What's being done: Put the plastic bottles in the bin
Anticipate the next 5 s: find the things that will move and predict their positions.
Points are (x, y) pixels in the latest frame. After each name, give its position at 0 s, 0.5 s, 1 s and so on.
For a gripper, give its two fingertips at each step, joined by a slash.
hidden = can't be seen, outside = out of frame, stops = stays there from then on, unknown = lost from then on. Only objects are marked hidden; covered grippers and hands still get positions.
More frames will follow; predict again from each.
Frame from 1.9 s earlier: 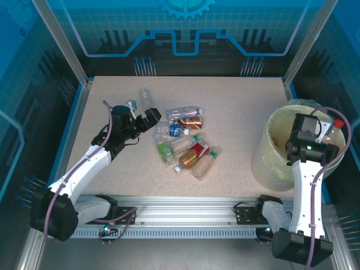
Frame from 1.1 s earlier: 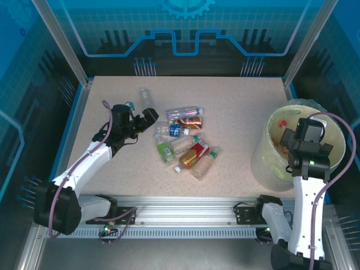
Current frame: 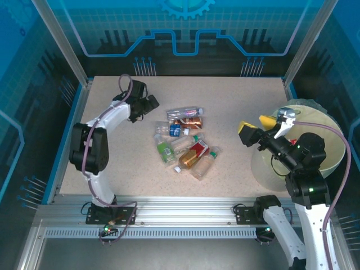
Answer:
clear bottle with white cap: (147, 100) (148, 100) (149, 100) (153, 100) (165, 101) (178, 107) (182, 109) (185, 111) (190, 113) (224, 114) (268, 118)
robot's left gripper: (138, 116)/(153, 106) (138, 108)/(151, 97) (146, 108)/(156, 99) (148, 110)/(155, 104) (160, 110)/(167, 105) (175, 118)/(181, 120) (182, 118)/(185, 122) (186, 121)/(188, 125) (187, 122)/(189, 127) (180, 117)/(187, 124) (170, 115)/(182, 119)
robot's right gripper: (242, 121)/(260, 117) (241, 122)/(261, 117) (238, 121)/(257, 117) (225, 121)/(244, 116) (200, 120)/(218, 115) (190, 111)/(208, 110) (181, 112)/(197, 112) (178, 102)/(189, 104) (181, 106)/(190, 107) (210, 103)/(222, 103) (271, 107)/(286, 111)

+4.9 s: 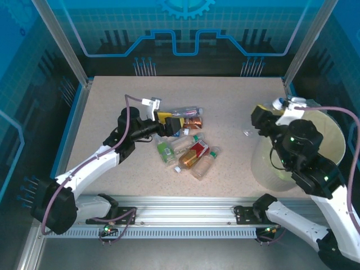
clear bottle with white cap: (262, 118) (303, 122) hidden hidden (289, 146) stops
bottle with green label: (165, 150) (165, 150) (165, 150) (165, 150) (165, 150) (165, 150) (165, 150) (165, 150) hidden (163, 146) (169, 135)
robot's left gripper: (172, 115)/(183, 120) (165, 114)/(179, 117) (153, 121)/(169, 120) (149, 129)/(165, 126) (145, 132)/(162, 127) (141, 139)/(158, 130) (146, 151)/(162, 140) (156, 163)/(175, 158) (156, 163)/(173, 159) (160, 161)/(171, 158) (162, 154)/(172, 153)
robot's right gripper: (258, 105)/(273, 107) (300, 113)/(315, 121) (302, 122)/(311, 133) (297, 122)/(306, 138) (297, 121)/(307, 141) (270, 108)/(287, 123) (216, 104)/(240, 103) (219, 103)/(243, 102) (222, 103)/(246, 102) (219, 104)/(243, 103) (209, 109)/(232, 108)

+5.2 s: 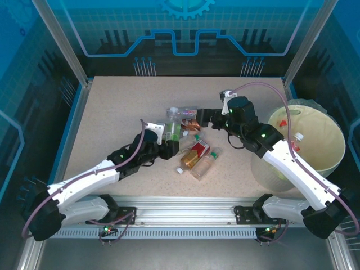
bottle with green label: (173, 128) (185, 123) (192, 121) (199, 119) (210, 115) (220, 112) (239, 110) hidden hidden (302, 155) hidden
robot's left gripper: (168, 141)/(178, 143) (183, 130)/(190, 135) (188, 130)/(196, 136) (189, 129)/(197, 135) (188, 129)/(200, 136) (183, 124)/(198, 134) (175, 124)/(191, 130) (171, 124)/(188, 126) (167, 134)/(184, 133) (166, 146)/(183, 145) (173, 158)/(189, 158)
robot's right gripper: (200, 112)/(220, 112) (184, 112)/(200, 113) (181, 115)/(195, 116) (184, 114)/(194, 115) (189, 113)/(198, 113) (211, 109)/(222, 108) (259, 103)/(274, 104) (312, 121)/(328, 126) (319, 140)/(334, 147) (310, 141)/(338, 154) (302, 133)/(329, 146)

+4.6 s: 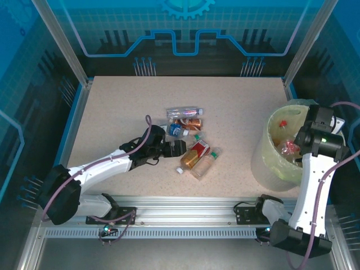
amber bottle with red and gold label: (193, 156) (194, 155) (194, 154) (195, 154) (197, 146) (203, 137) (207, 132) (211, 127) (213, 125) (240, 119) (280, 121)
robot's left gripper: (167, 148)/(184, 147) (175, 160)/(191, 161) (179, 163)/(194, 165) (184, 164)/(195, 165) (185, 159)/(196, 160) (193, 144)/(202, 147) (200, 139)/(207, 144) (205, 136)/(211, 140) (207, 135)/(214, 139) (201, 131)/(212, 136) (187, 126)/(201, 130)
robot's right gripper: (309, 141)/(337, 153) (294, 128)/(320, 141) (266, 116)/(290, 124) (234, 115)/(253, 117) (224, 115)/(244, 114) (214, 116)/(233, 115) (208, 116)/(226, 115) (206, 115)/(220, 114) (209, 113)/(221, 113) (230, 110)/(244, 110) (275, 108)/(294, 109)

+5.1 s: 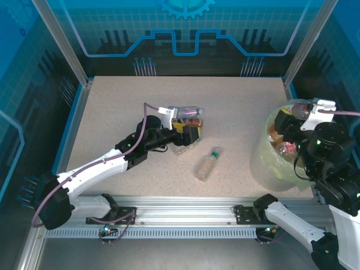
amber bottle with red and gold label: (289, 122) (307, 133) (297, 134) (281, 133) (281, 133) (281, 133) (281, 133) (281, 133) (281, 133) (281, 133) hidden
clear bottle with green neck band: (208, 164) (208, 164) (208, 164) (208, 164) (208, 164) (208, 164) (208, 164) hidden (206, 152) (227, 126) (283, 115)
robot's left gripper: (185, 126)/(199, 129) (181, 126)/(195, 127) (177, 128)/(191, 128) (172, 129)/(187, 128) (167, 130)/(182, 127) (160, 130)/(176, 125) (156, 132)/(172, 127) (156, 135)/(172, 129) (161, 136)/(179, 135) (167, 137)/(184, 140) (171, 138)/(188, 143)
robot's right gripper: (284, 110)/(304, 113) (309, 122)/(332, 128) (295, 120)/(314, 126) (278, 119)/(303, 129) (261, 114)/(286, 121) (193, 132)/(217, 127) (195, 160)/(216, 164) (197, 169)/(215, 175) (197, 159)/(208, 159) (213, 131)/(227, 128) (278, 123)/(295, 125)

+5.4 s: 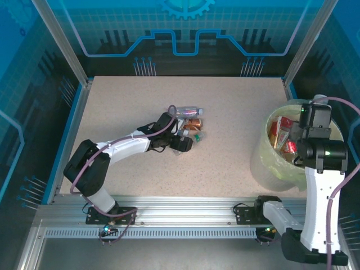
clear bottle with green neck band: (315, 124) hidden hidden hidden hidden hidden (311, 155) (311, 155) (311, 155) hidden hidden
clear bottle with green neck band: (187, 143) (187, 143) (187, 143) (187, 142) (187, 140) (188, 134) (191, 118) (196, 113) (198, 113) (231, 112) (257, 111)
robot's left gripper: (172, 138)/(189, 144) (175, 139)/(191, 146) (179, 143)/(193, 151) (177, 144)/(189, 152) (179, 145)/(187, 150) (180, 141)/(189, 146) (185, 124)/(194, 130) (190, 119)/(197, 125) (190, 120)/(198, 126) (188, 116)/(202, 128) (165, 111)/(183, 115)
robot's right gripper: (300, 129)/(316, 133) (305, 141)/(331, 150) (304, 136)/(333, 149) (281, 123)/(306, 132) (254, 117)/(272, 120) (240, 118)/(256, 119) (208, 116)/(223, 117) (189, 114)/(205, 116) (187, 111)/(198, 113) (204, 110)/(216, 110) (273, 111)/(289, 114)

